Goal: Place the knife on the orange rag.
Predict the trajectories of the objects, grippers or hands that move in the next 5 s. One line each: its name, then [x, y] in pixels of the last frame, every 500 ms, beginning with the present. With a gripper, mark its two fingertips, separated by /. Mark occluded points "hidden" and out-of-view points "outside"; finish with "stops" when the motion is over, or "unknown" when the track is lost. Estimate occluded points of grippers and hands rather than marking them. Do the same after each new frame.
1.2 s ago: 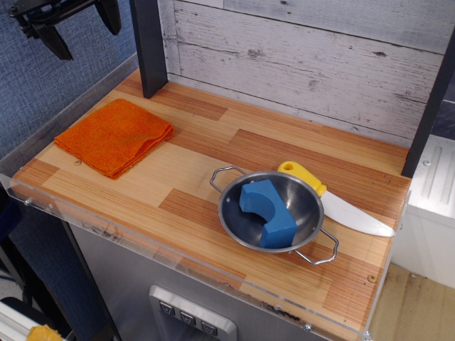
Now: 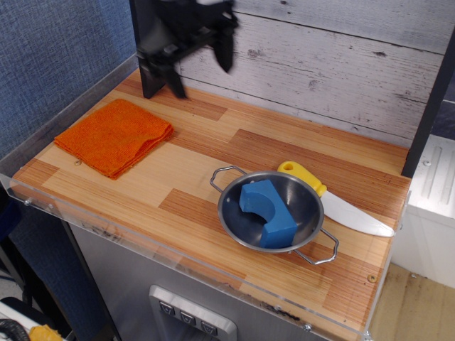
toy knife with yellow handle: [336, 201] [336, 201] [336, 201] [337, 200] [337, 200] [333, 202] [326, 194] [305, 141] [253, 95] [164, 84] [97, 94]
two-handled steel pot: [272, 212] [272, 212] [272, 212] [272, 215] [271, 222] stops
blue arch block: [270, 214] [270, 214] [270, 214] [270, 216] [269, 224] [269, 228] stops
black robot gripper: [181, 97]/[227, 70] [231, 126]/[273, 99] [270, 153]/[309, 126] [277, 175]/[317, 151] [282, 188]/[320, 169] [287, 190]/[319, 176] [286, 177]/[314, 165] [264, 126]/[293, 113] [212, 82]/[240, 68] [128, 74]/[155, 60] [65, 83]/[93, 70]

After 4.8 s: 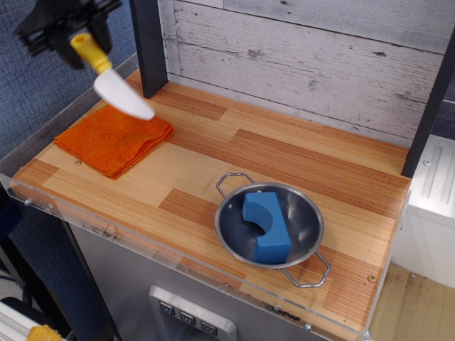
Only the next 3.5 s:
toy knife with yellow handle: [111, 78] [98, 111] [100, 130] [106, 135] stops
black robot gripper: [77, 68]/[105, 55] [67, 101]/[94, 88] [71, 121]/[101, 107] [75, 128]/[115, 110] [76, 127]/[120, 108] [72, 89]/[119, 70] [68, 17]/[117, 0] [67, 13]/[116, 0]

